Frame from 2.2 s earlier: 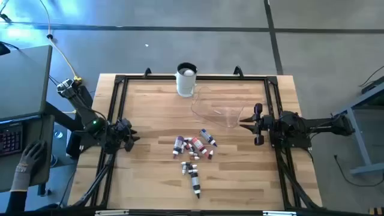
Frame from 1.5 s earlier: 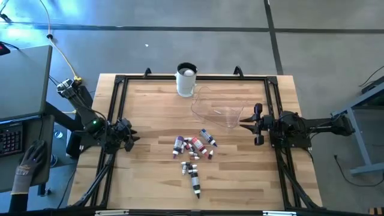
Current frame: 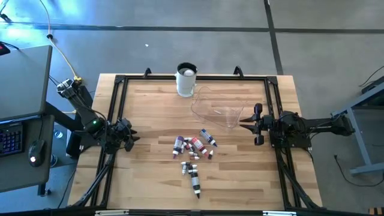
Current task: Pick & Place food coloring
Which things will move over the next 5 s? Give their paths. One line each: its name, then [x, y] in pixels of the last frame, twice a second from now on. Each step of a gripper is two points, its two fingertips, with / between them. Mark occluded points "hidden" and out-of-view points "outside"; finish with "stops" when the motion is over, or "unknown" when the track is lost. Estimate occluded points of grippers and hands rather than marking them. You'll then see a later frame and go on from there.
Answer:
robot's left gripper: [137, 133]/[140, 137] [137, 133]/[140, 137] [137, 133]/[140, 137] [137, 133]/[140, 137] [137, 133]/[140, 137] [137, 133]/[140, 137] [137, 133]/[140, 138] [137, 133]/[140, 138] [137, 133]/[140, 138] [142, 120]/[145, 124] [141, 113]/[144, 118]

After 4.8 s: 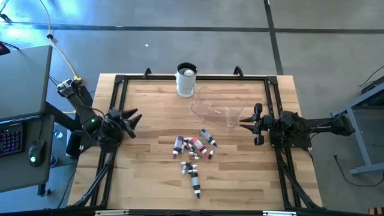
robot's left gripper: [139, 110]/[142, 115] [147, 120]/[149, 128] [154, 131]/[157, 139] [156, 135]/[158, 143] [153, 128]/[157, 136] stops
robot's right gripper: [239, 125]/[239, 121] [239, 125]/[239, 121] [240, 124]/[240, 121] [241, 124]/[241, 120] [245, 124]/[244, 121] [236, 125]/[235, 120] [211, 116]/[211, 111] [208, 130]/[208, 123] [209, 146]/[209, 141] [203, 147]/[203, 141] [213, 140]/[213, 134]

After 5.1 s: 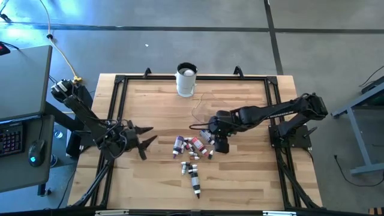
robot's left gripper: [155, 129]/[158, 136] [170, 120]/[172, 126] [172, 146]/[173, 149] [169, 151]/[171, 155] [169, 146]/[171, 150] [171, 149]/[173, 153] [173, 151]/[175, 154] [173, 149]/[175, 152] [169, 155]/[172, 158] [171, 156]/[174, 159] [173, 154]/[175, 157]
robot's right gripper: [213, 140]/[213, 134] [214, 130]/[215, 124] [203, 128]/[203, 121] [202, 130]/[202, 123] stops

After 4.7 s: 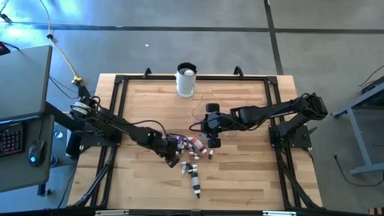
purple food coloring bottle: [179, 145] [179, 143] [177, 142] [177, 142] [180, 140] [183, 137] [189, 129] [197, 113] [202, 104] [204, 106] [206, 108]
robot's left gripper: [172, 155]/[175, 158] [172, 152]/[174, 155] [168, 147]/[170, 150] [169, 147]/[169, 148] [169, 146]/[169, 147] [181, 138]/[181, 138] [183, 133]/[183, 134] [192, 122]/[192, 123] [191, 106]/[191, 106] [206, 90]/[206, 91] [198, 102]/[198, 103]
robot's right gripper: [200, 131]/[200, 124] [200, 131]/[200, 124] [200, 131]/[200, 124] [200, 131]/[200, 124] [200, 131]/[200, 124] [198, 134]/[197, 128] [198, 133]/[197, 127] [214, 130]/[214, 123] [222, 120]/[223, 113] stops

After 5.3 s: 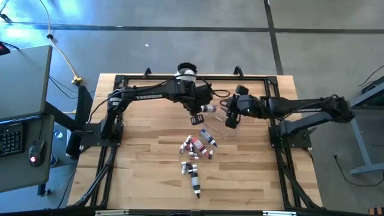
purple food coloring bottle: [207, 109] [204, 112] [202, 113] [199, 113] [199, 114] hidden [198, 115] stops
robot's left gripper: [197, 110]/[197, 110] [196, 114]/[196, 114] [191, 113]/[191, 114] [193, 113]/[194, 114] [196, 114]/[197, 116] [198, 113]/[198, 115] [186, 111]/[187, 113] [161, 117]/[163, 120] [160, 130]/[162, 132] [163, 127]/[165, 130] [163, 127]/[165, 129]
robot's right gripper: [220, 107]/[222, 101] [213, 109]/[215, 104] [208, 114]/[209, 109] [203, 114]/[204, 109] [202, 116]/[203, 111] [202, 116]/[203, 111] [211, 111]/[212, 106] [211, 105]/[213, 100] [207, 106]/[208, 100] [208, 140]/[210, 133] [212, 158]/[215, 152]

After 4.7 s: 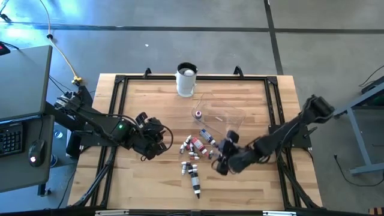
blue food coloring bottle: [208, 137] [208, 137] [208, 137] [209, 136] [207, 136] [204, 139] [204, 139] [203, 139] [201, 139] [202, 137] [211, 126]
clear plastic container: [218, 115] [218, 115] [218, 113] [216, 110] [215, 109] stops
robot's right gripper: [210, 153]/[213, 147] [213, 153]/[216, 148] [215, 147]/[218, 143] [212, 145]/[215, 141] [214, 145]/[214, 144] [213, 150]/[214, 147] [212, 149]/[214, 145] [209, 146]/[212, 141] [210, 145]/[211, 144] [209, 141]/[209, 140] [217, 105]/[218, 103]

